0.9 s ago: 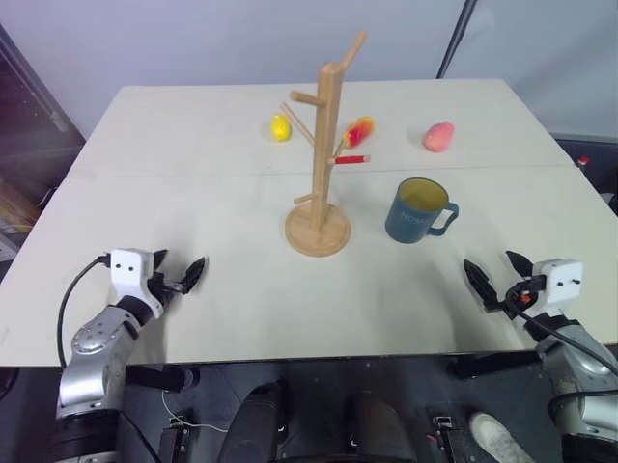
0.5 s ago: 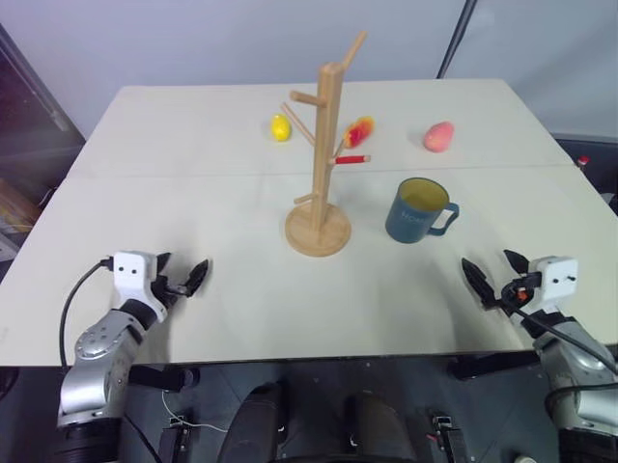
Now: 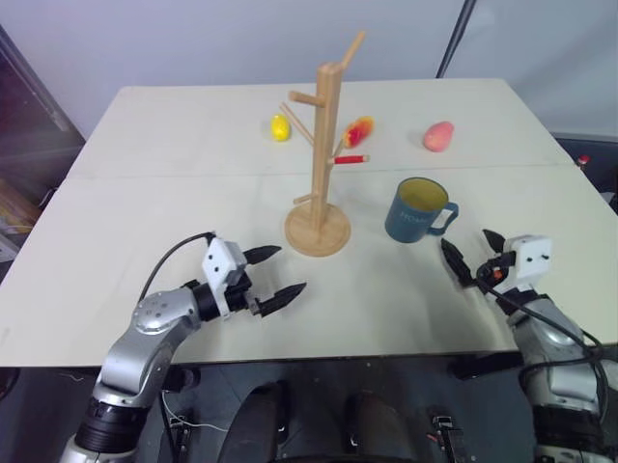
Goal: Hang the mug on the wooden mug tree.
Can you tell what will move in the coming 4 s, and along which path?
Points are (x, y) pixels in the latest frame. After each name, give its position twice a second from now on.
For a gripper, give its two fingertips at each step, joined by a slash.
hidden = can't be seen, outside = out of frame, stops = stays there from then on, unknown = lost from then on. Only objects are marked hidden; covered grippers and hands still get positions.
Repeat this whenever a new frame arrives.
blue mug with olive interior: (419, 210) (419, 210) (419, 210) (401, 206) (378, 201) (355, 196) (349, 194) (343, 196) (339, 198)
left gripper: (282, 248)/(306, 283) (293, 242)/(317, 281) (293, 241)/(318, 279) (284, 231)/(310, 269) (272, 219)/(298, 256) (260, 207)/(287, 244) (245, 203)/(275, 233) (227, 198)/(260, 220) (196, 205)/(233, 217)
right gripper: (441, 238)/(483, 230) (438, 230)/(480, 221) (434, 224)/(463, 218) (417, 205)/(437, 199) (397, 183)/(408, 176) (377, 161)/(380, 153) (390, 169)/(400, 158) (410, 182)/(430, 167) (423, 206)/(449, 193)

